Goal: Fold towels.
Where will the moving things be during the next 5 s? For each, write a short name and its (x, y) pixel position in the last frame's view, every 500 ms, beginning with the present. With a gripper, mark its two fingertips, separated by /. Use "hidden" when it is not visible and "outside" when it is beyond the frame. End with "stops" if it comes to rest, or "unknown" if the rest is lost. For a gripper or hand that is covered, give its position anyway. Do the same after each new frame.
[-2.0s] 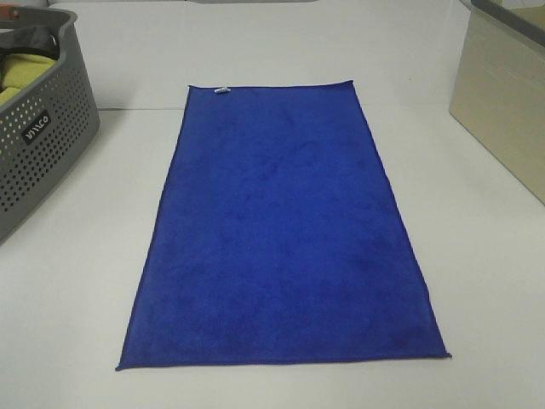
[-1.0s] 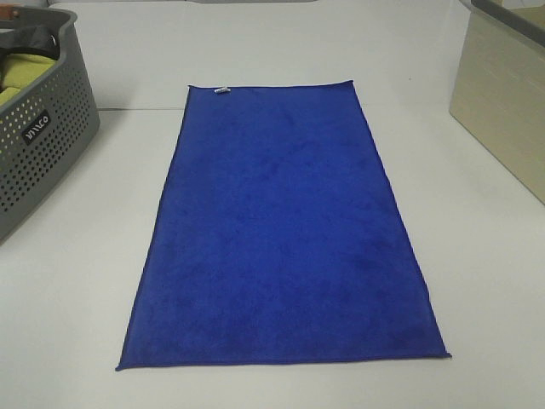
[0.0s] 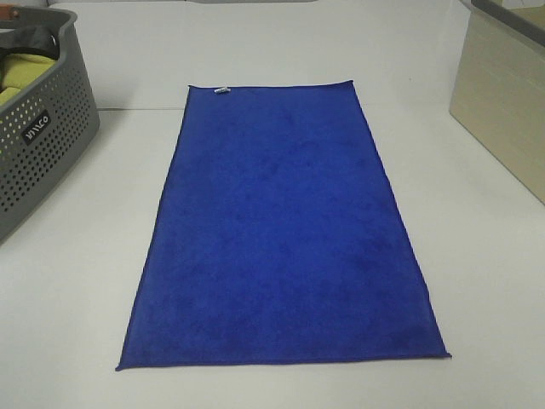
left gripper: outside outside outside outside outside outside outside (107, 246)/(68, 278) (113, 266)/(74, 294) (120, 290)/(82, 314) (134, 304)/(100, 324)
right gripper: outside outside outside outside outside outside outside (432, 255)/(487, 273) (426, 274)/(480, 292) (425, 302)/(479, 320) (414, 317)/(463, 334)

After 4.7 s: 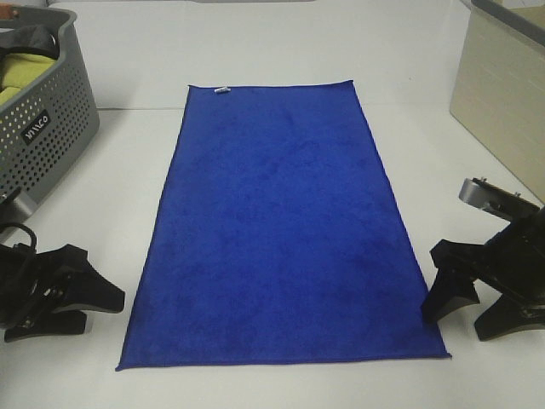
blue towel: (279, 239) (277, 237) (274, 236) (273, 240) (275, 254) (277, 269) (277, 245) (276, 205) (271, 180) (272, 167) (273, 155)
left gripper: (123, 302)/(85, 323) (144, 306)/(113, 325) (164, 311)/(140, 327) (170, 324)/(153, 338) (149, 353)/(136, 366) (127, 382)/(120, 394) (136, 312)/(130, 322) (159, 197)/(154, 203) (178, 121)/(173, 126) (187, 107)/(182, 113) (196, 94)/(192, 100)
right gripper: (425, 315)/(479, 333) (405, 318)/(450, 334) (384, 320)/(421, 334) (379, 331)/(408, 343) (405, 357)/(427, 367) (431, 384)/(445, 391) (421, 310)/(430, 315) (393, 190)/(399, 194) (362, 130)/(367, 132) (355, 113)/(360, 117) (347, 97)/(353, 101)

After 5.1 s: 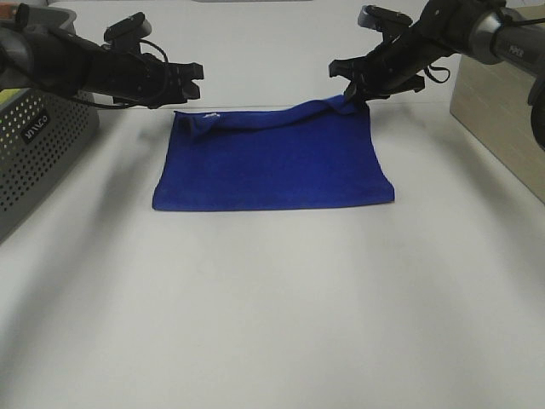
blue towel: (274, 159) (273, 161) (273, 161) (273, 161) (273, 161) (273, 161) (273, 163) (272, 180) (269, 208) (269, 210) (269, 197)
left gripper: (199, 90)/(191, 97) (205, 88)/(174, 99) (198, 124)/(167, 144) (196, 153)/(164, 174) (186, 170)/(151, 189) (184, 184)/(150, 199) (187, 194)/(168, 201) (171, 217)/(165, 221) (150, 238)/(143, 243) (147, 220)/(138, 227) (160, 194)/(143, 204)
right gripper: (345, 97)/(353, 102) (333, 107)/(374, 112) (341, 125)/(384, 134) (357, 127)/(402, 139) (363, 152)/(405, 167) (358, 172)/(398, 184) (351, 184)/(376, 185) (371, 210)/(379, 207) (384, 245)/(392, 242) (381, 240)/(393, 238) (368, 209)/(387, 209)

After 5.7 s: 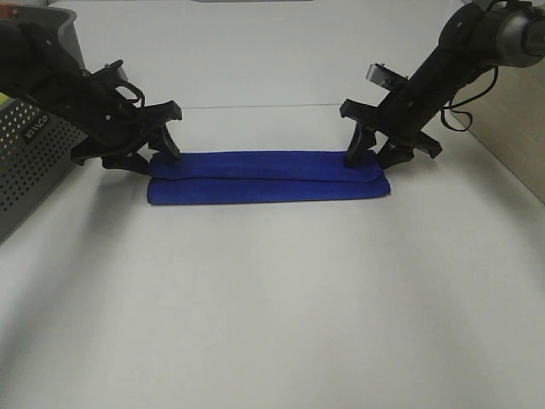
blue towel: (269, 178) (278, 178) (278, 178) (279, 178) (258, 176) (237, 169) (252, 165) (275, 170) (282, 174) stops
left gripper: (179, 157)/(150, 170) (183, 149)/(137, 166) (190, 162)/(146, 182) (208, 167)/(168, 177) (173, 160)/(163, 163) (171, 127)/(162, 130) (233, 114)/(223, 117) (298, 123)/(277, 135) (303, 88)/(270, 115) (268, 31)/(236, 63) (226, 22)/(196, 54)
right gripper: (348, 164)/(380, 165) (342, 141)/(389, 158) (351, 135)/(402, 150) (352, 131)/(403, 147) (352, 131)/(403, 147) (351, 131)/(402, 147) (351, 131)/(402, 148) (353, 131)/(404, 148) (341, 116)/(389, 138) (306, 97)/(345, 130) (268, 117)/(293, 153)

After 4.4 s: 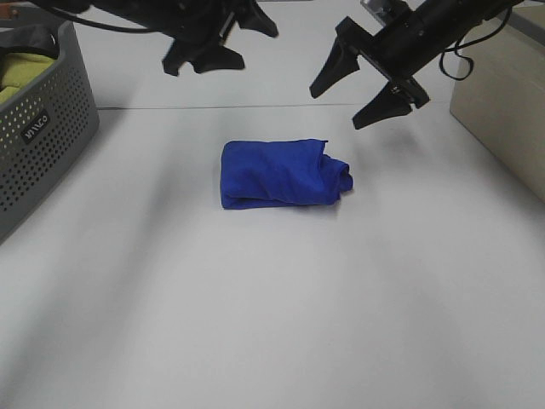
left gripper: (276, 33)/(244, 65) (235, 24)/(204, 55) (217, 23)/(187, 55) (210, 35)/(176, 61) outside outside outside outside outside outside outside
right gripper: (313, 93)/(356, 125) (276, 113)/(303, 149) (265, 131)/(289, 163) (284, 122)/(313, 150) (321, 82)/(362, 107) (380, 37)/(434, 59) (435, 32)/(497, 51) outside outside outside outside

